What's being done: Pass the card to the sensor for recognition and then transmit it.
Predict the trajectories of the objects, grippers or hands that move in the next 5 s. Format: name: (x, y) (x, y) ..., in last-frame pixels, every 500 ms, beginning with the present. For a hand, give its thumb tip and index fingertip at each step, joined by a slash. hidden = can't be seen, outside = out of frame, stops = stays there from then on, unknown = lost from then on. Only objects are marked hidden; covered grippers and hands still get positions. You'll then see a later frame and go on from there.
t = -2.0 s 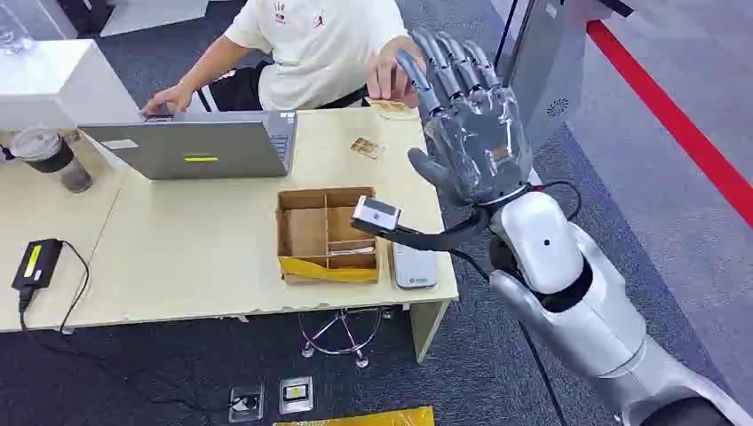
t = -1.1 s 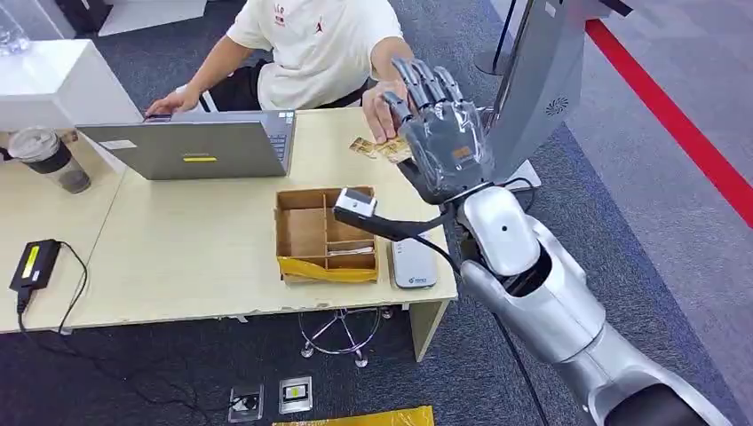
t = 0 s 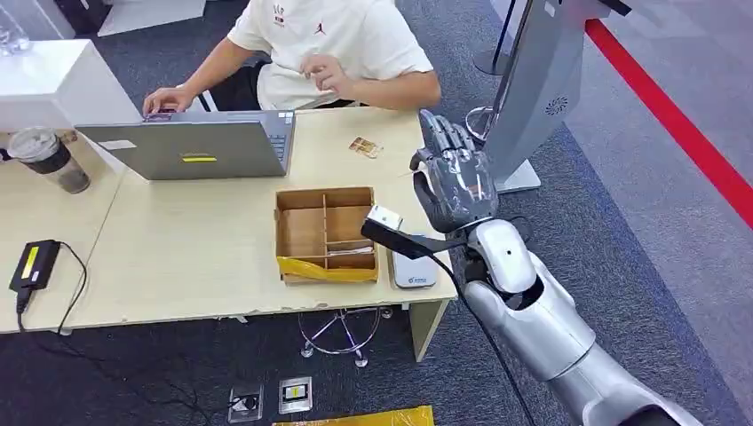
yellow-brown printed card: (414, 173) (420, 206) (392, 232) (387, 242) (391, 242) (396, 242) (406, 244) (419, 246) (428, 236) (394, 184) (360, 132)
robot hand: (418, 175)/(414, 162) (424, 207)/(420, 197) (393, 234)/(389, 224) (387, 247)/(385, 235) (390, 248)/(390, 235) (393, 248)/(395, 235) (406, 253)/(408, 239) (421, 256)/(423, 242) (431, 242)/(430, 227) (401, 188)/(395, 168) (371, 134)/(361, 108)
human hand on the left: (178, 111)/(153, 113) (195, 85)/(177, 84) (254, 104)/(238, 108) (244, 107)/(226, 109) (238, 91)/(219, 94) (233, 75)/(213, 78) (223, 75)/(211, 83) (219, 81)/(211, 91) (236, 90)/(218, 98) (239, 94)/(222, 102) (241, 98)/(225, 106)
human hand on the right: (320, 85)/(304, 71) (286, 78)/(273, 62) (291, 87)/(281, 77) (289, 98)/(279, 88) (288, 98)/(277, 89) (286, 99)/(276, 90) (286, 99)/(275, 91) (286, 99)/(275, 91) (291, 100)/(280, 94) (323, 107)/(312, 113) (354, 113)/(344, 132)

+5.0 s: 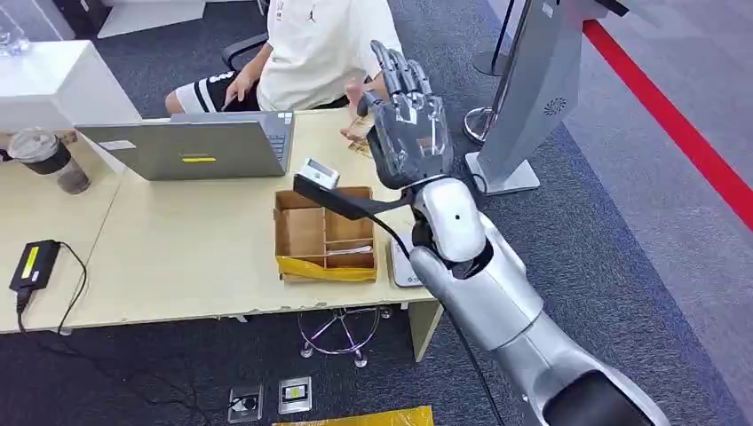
yellow-brown printed card: (360, 132) hidden hidden hidden hidden (351, 149) stops
robot hand: (371, 134)/(361, 108) (345, 141)/(338, 117) (329, 158)/(316, 115) (318, 181)/(297, 105) (305, 212)/(277, 120) (295, 267)/(255, 191) (312, 278)/(278, 209) (326, 284)/(296, 219) (331, 279)/(302, 217) (337, 271)/(314, 213) (344, 262)/(326, 210)
human hand on the right: (354, 113)/(344, 132) (337, 120)/(328, 138) (339, 114)/(333, 130) (354, 100)/(354, 114) (349, 125)/(345, 140) (345, 151)/(341, 164) (356, 161)/(349, 177) stops

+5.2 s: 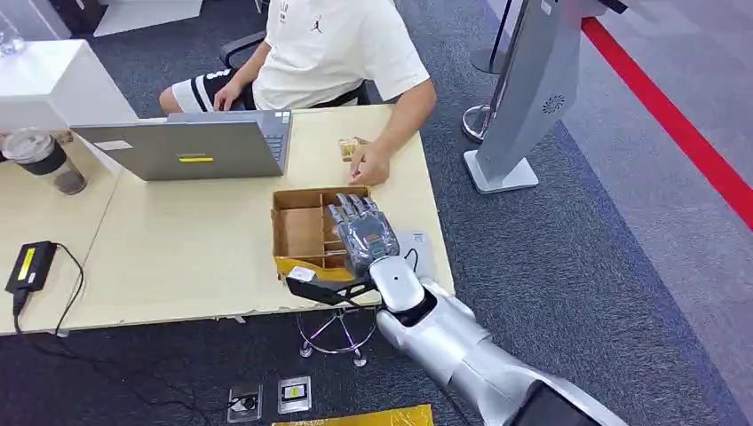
yellow-brown printed card: (348, 251) (348, 251) (347, 250) (342, 247) (336, 243) (323, 231) (316, 199) (312, 165) (314, 165) (285, 114) hidden
robot hand: (347, 259)/(331, 208) (350, 256)/(339, 217) (351, 253)/(345, 226) (348, 250)/(342, 231) (341, 247)/(334, 231) (330, 235)/(322, 216) (325, 204)/(321, 186) (321, 168)/(318, 152) (327, 168)/(324, 146) (344, 185)/(336, 132) (406, 183)/(414, 110)
human hand on the left: (231, 102)/(216, 111) (231, 102)/(216, 111) (231, 102)/(216, 111) (230, 102)/(216, 111) (230, 103)/(216, 111) (234, 103)/(218, 111) (249, 101)/(232, 111) (252, 101)/(234, 111) stops
human hand on the right: (354, 166)/(349, 182) (354, 166)/(349, 182) (353, 166)/(348, 182) (353, 166)/(348, 182) (353, 166)/(349, 182) (354, 166)/(350, 182) (358, 141)/(362, 162) (330, 138)/(309, 164) (318, 145)/(302, 164) (289, 109)/(277, 114) (274, 70)/(265, 79)

